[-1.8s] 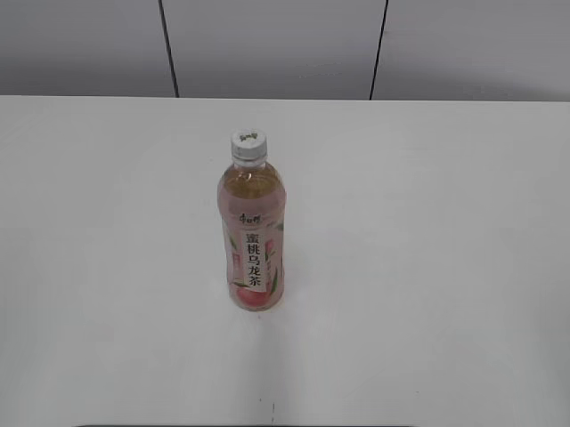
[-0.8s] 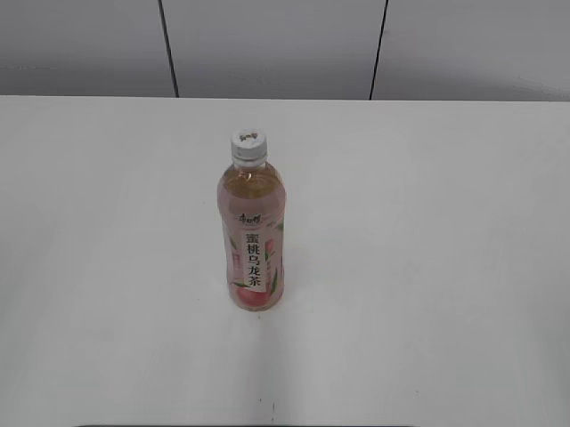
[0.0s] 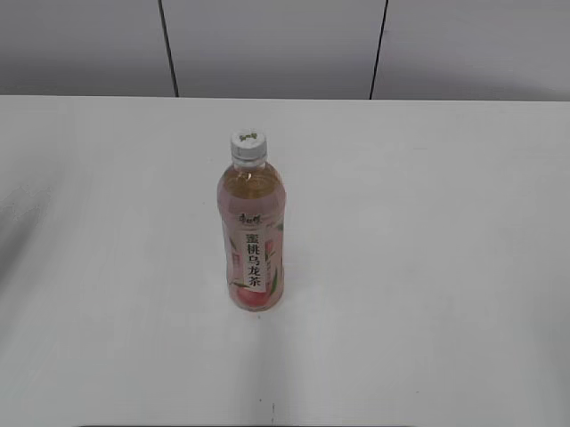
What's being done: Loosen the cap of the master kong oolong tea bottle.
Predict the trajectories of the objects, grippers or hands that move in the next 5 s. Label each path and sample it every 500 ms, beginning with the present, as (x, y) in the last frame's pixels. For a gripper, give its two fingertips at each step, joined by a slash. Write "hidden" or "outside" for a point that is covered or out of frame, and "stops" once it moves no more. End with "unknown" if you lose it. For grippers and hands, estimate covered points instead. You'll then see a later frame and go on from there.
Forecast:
robot's left gripper: outside (12, 90)/(35, 91) (114, 159)/(133, 163) (145, 215)/(177, 236) (177, 229)/(201, 265) (209, 197)/(233, 233) (253, 170)/(281, 205) (273, 181)/(296, 210) (278, 186)/(298, 213) stops

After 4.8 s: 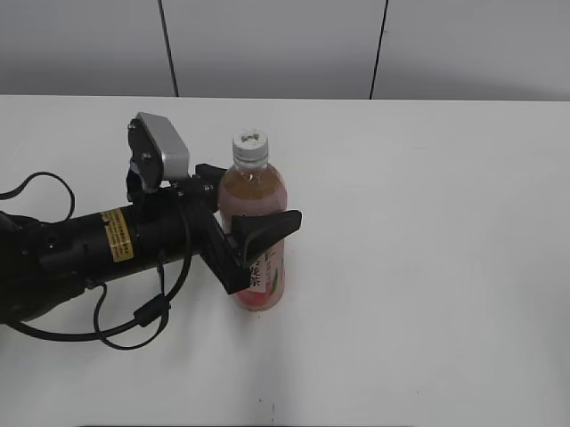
robot's right gripper: outside outside (486, 32)/(515, 12) (284, 71)/(322, 57) (236, 120)/(283, 108) (225, 120)/(272, 109) (227, 134)/(272, 122) (231, 148)/(261, 140) (236, 155)/(252, 136) (252, 158)/(235, 134) (258, 155)/(229, 138)

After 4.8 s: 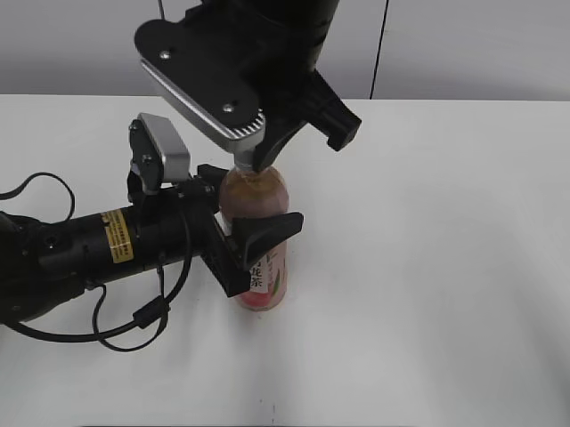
white bottle cap: (250, 149) (250, 147) (251, 146) (251, 146) (251, 146) (251, 146) (252, 146) (251, 139) (250, 135) (250, 142) (250, 146)
robot's right gripper: (257, 156)/(231, 136) (259, 162)/(233, 125) (233, 122)/(274, 83) (205, 104)/(273, 98) (219, 141)/(276, 131) (230, 143)/(280, 132) (226, 145)/(276, 135) (234, 149)/(263, 141) (226, 140)/(253, 129) (228, 156)/(252, 142) (234, 163)/(247, 142)

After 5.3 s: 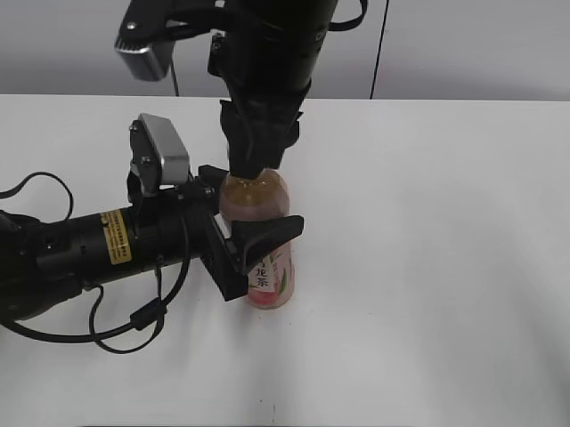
white bottle cap: hidden (247, 150) (249, 151) (251, 151) (254, 150) (256, 150) (256, 151) (256, 151) hidden (378, 110) hidden
robot's left gripper: (282, 191)/(301, 221) (284, 193)/(302, 223) (284, 193)/(303, 223) (284, 194)/(303, 223) (285, 195)/(303, 224) (286, 196)/(304, 226) (287, 197)/(305, 227) (288, 198)/(305, 229) stops
robot's right gripper: (240, 166)/(238, 141) (251, 163)/(226, 141) (262, 156)/(230, 143) (271, 147)/(238, 141) (275, 144)/(243, 139) (274, 143)/(241, 141) (272, 144)/(239, 143) (269, 152)/(236, 139) (271, 143)/(242, 126) (336, 102)/(328, 77) (453, 240)/(462, 226)

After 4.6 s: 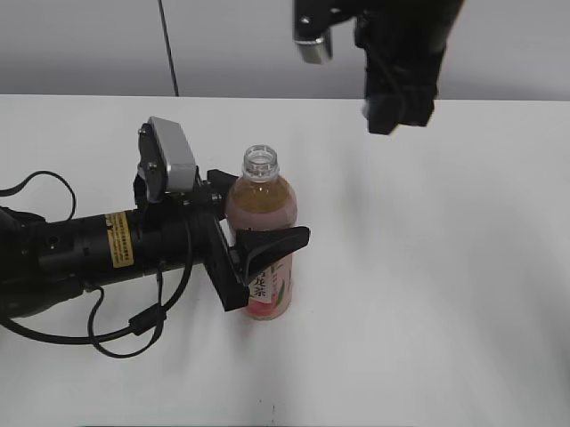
white bottle cap: (378, 110) hidden (468, 305) stops
robot's left gripper: (289, 200)/(307, 232) (289, 198)/(306, 229) (284, 192)/(302, 222) (283, 192)/(303, 223) (284, 191)/(305, 224) (282, 157)/(306, 191) (261, 98)/(290, 132) (174, 48)/(214, 79) (16, 107)/(71, 121) outside/(4, 241) outside
robot's right gripper: (385, 128)/(381, 107) (466, 289)/(477, 276) (456, 310)/(489, 287) (528, 188)/outside outside outside stops

